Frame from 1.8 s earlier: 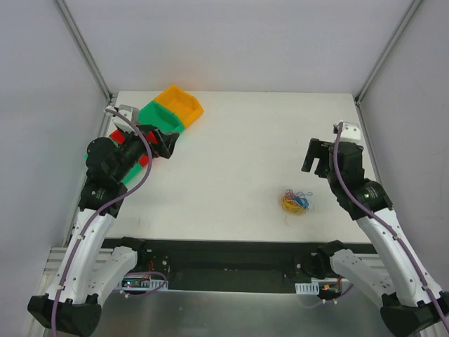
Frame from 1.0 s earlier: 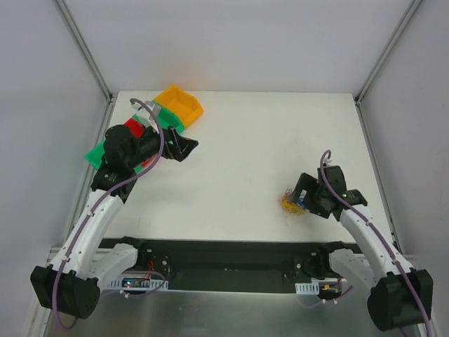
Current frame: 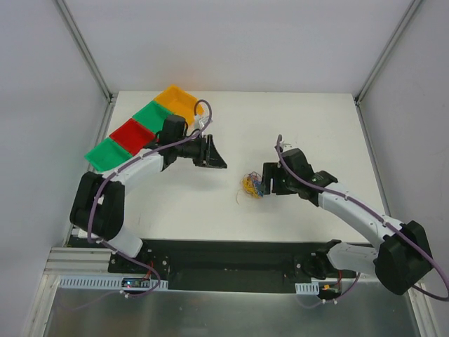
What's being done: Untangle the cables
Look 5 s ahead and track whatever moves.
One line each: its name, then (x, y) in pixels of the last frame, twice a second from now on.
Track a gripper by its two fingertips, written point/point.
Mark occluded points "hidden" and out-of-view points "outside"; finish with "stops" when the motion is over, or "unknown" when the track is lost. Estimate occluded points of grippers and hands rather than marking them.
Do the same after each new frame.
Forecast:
yellow cable: (250, 187) (250, 187) (250, 187) (249, 186) (244, 170) (237, 142) (236, 158) (235, 174) (225, 171) (153, 135) (204, 140)
yellow cable: (250, 187) (250, 187) (251, 187) (250, 186) (250, 177) (252, 162) (247, 175) (241, 187) (234, 181) (287, 172) (292, 175)
red-orange cable: (253, 180) (253, 181) (254, 181) (253, 180) (256, 175) (266, 167) (260, 176) (255, 184) (248, 177) (298, 169) (305, 170)
blue cable: (259, 186) (259, 186) (260, 185) (258, 184) (266, 182) (287, 180) hidden hidden (294, 177) (314, 196) (317, 197)
robot's left gripper: (224, 165)/(228, 164) (238, 189)/(245, 188) (246, 198)/(248, 199) (247, 200)/(247, 200) (237, 158)/(237, 159) (184, 90)/(185, 90) (209, 109)/(209, 109) (223, 144)/(224, 144) (209, 150)/(210, 150) (125, 122)/(126, 123) (166, 128)/(167, 128)
robot's right gripper: (261, 188)/(277, 188) (259, 187)/(274, 186) (260, 191)/(275, 191) (251, 191)/(260, 193) (264, 187)/(264, 187) (305, 186)/(305, 186) (311, 186)/(320, 190) (259, 178)/(272, 191) (239, 180)/(239, 180) (301, 168)/(301, 168) (310, 173)/(310, 173)

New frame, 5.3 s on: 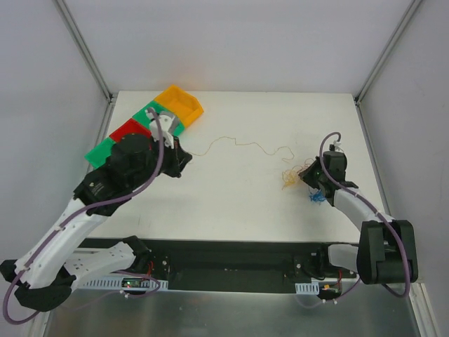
yellow cable: (242, 146) (230, 161) (152, 153) hidden (183, 153) (172, 160) (189, 166) (209, 174) (207, 170) (204, 167) (205, 164)
yellow cable: (290, 178) (292, 183) (302, 181) (301, 181) (299, 181) (296, 181) (295, 182) (294, 183) (294, 183) (292, 182) (288, 179)
red-orange cable: (304, 171) (304, 175) (311, 178) (311, 177) (309, 176) (307, 176) (306, 176) (306, 176) (306, 176) (304, 176) (299, 174)
robot's left gripper: (191, 154)/(192, 155) (178, 156)/(179, 156) (170, 138)/(171, 138) (188, 154)/(189, 155) (190, 154)/(190, 154) (175, 154)/(176, 153) (210, 173)/(211, 173) (212, 191)/(212, 191) (216, 156)/(225, 154) (202, 157)/(219, 156) (200, 144)/(212, 153)
robot's right gripper: (300, 174)/(300, 174) (303, 179)/(303, 179) (314, 181)/(314, 181) (311, 181)/(311, 181) (308, 182)/(308, 182) (305, 181)/(305, 181) (303, 181)/(303, 181) (303, 181)/(303, 181) (303, 181)/(303, 181) (302, 181)/(302, 181) (296, 178)/(296, 178)

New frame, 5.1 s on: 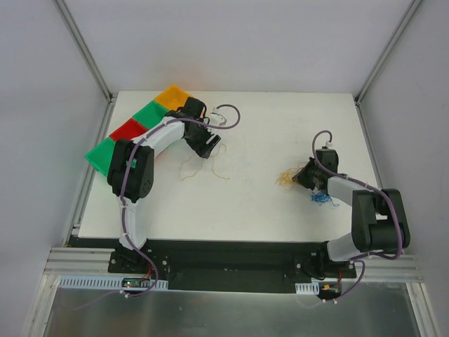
yellow cable: (205, 163) (207, 165) (206, 160) (189, 134) (159, 119) (146, 127) (139, 130) (138, 131) (137, 133) (138, 136) hidden
robot's left gripper: (199, 146)/(209, 157) (205, 151)/(209, 157) (201, 156)/(202, 156) (170, 114)/(171, 114) (151, 122)/(152, 121) (148, 140)/(148, 139) (138, 147)/(138, 146) (129, 139)/(129, 139) (121, 151)/(122, 150) (112, 142)/(112, 141) (98, 134)/(98, 134)

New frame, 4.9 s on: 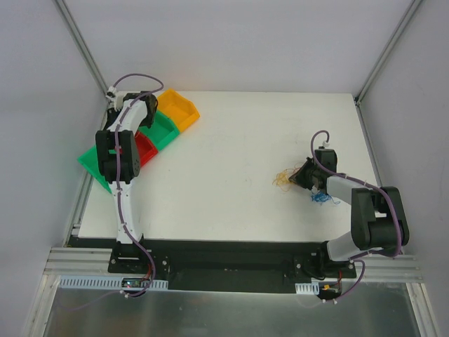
yellow cable: hidden (138, 142) (146, 137) (149, 124) (156, 131) (156, 134) (155, 136) (154, 138) (153, 137) (152, 133) (150, 130)
orange bin: (175, 110) (180, 107) (191, 101) stops
green bin: (154, 128) (160, 124) (171, 116) stops
red bin: (132, 147) (137, 142) (147, 133) stops
green bin: (107, 167) (112, 161) (123, 151) stops
robot's left gripper: (99, 135)/(99, 135) (111, 146)/(111, 146) (128, 134)/(129, 134) (132, 118)/(133, 118) (140, 130)/(140, 130) (139, 131)/(149, 127) (159, 126)/(171, 125) (169, 142)/(179, 143) (165, 139)/(165, 139) (152, 132)/(153, 132) (138, 112)/(151, 106)

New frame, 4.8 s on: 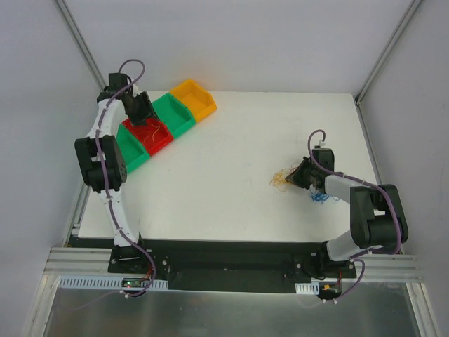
yellow cable: (280, 179) (280, 179) (280, 179) (280, 179) (280, 179) (277, 179) (278, 179) (276, 189) (273, 199) (273, 205) (272, 206)
red-orange cable: (293, 174) (293, 174) (293, 174) (292, 173) (291, 173) (289, 173) (290, 174) (286, 180) (282, 185) (283, 189) (281, 189)
robot's left gripper: (148, 123)/(158, 118) (124, 107)/(137, 100) (135, 105)/(145, 99) (141, 102)/(145, 99) (144, 98)/(145, 98) (150, 119)/(151, 119) (140, 119)/(151, 112) (215, 170)/(226, 170) (257, 196)/(262, 199) (267, 195)/(271, 199) (268, 207)/(272, 213)
robot's right gripper: (287, 178)/(287, 178) (286, 178)/(286, 178) (286, 178)/(286, 178) (286, 177)/(286, 177) (286, 177)/(286, 177) (283, 178)/(283, 178) (286, 177)/(286, 177) (288, 180)/(288, 180) (282, 189)/(282, 189) (280, 194)/(280, 194) (279, 194)/(279, 194)

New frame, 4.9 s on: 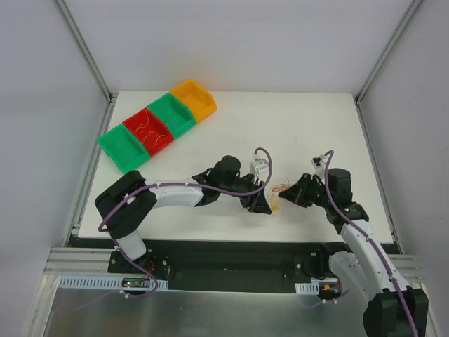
yellow cable: (272, 205) (271, 212) (266, 195) (263, 190) (254, 179) (232, 172) (224, 176) (230, 182) (231, 184) (242, 177) (244, 171)
red-orange cable: (281, 190) (280, 187) (278, 194) (281, 194) (287, 194) (300, 199) (307, 201) (307, 201) hidden hidden (307, 201)
blue cable: hidden hidden (298, 195) (301, 197) (308, 197) hidden (344, 201) stops
robot's left gripper: (268, 205)/(272, 210) (271, 210)/(271, 210) (263, 192)/(264, 192) (267, 191)/(268, 192) (252, 173)/(252, 173) (211, 157)/(212, 158) (220, 170)/(221, 170) (228, 174)/(229, 175) (232, 177)/(232, 177) (204, 171)/(205, 172) (195, 162)/(196, 162)
robot's right gripper: (280, 194)/(280, 194) (282, 189)/(282, 189) (287, 184)/(300, 191) (263, 189)/(273, 191) (288, 194)/(288, 194) (308, 182)/(315, 185) (248, 193)/(258, 186) (239, 186)/(248, 179) (236, 178)/(239, 175) (280, 174)/(280, 174) (304, 181)/(304, 181)

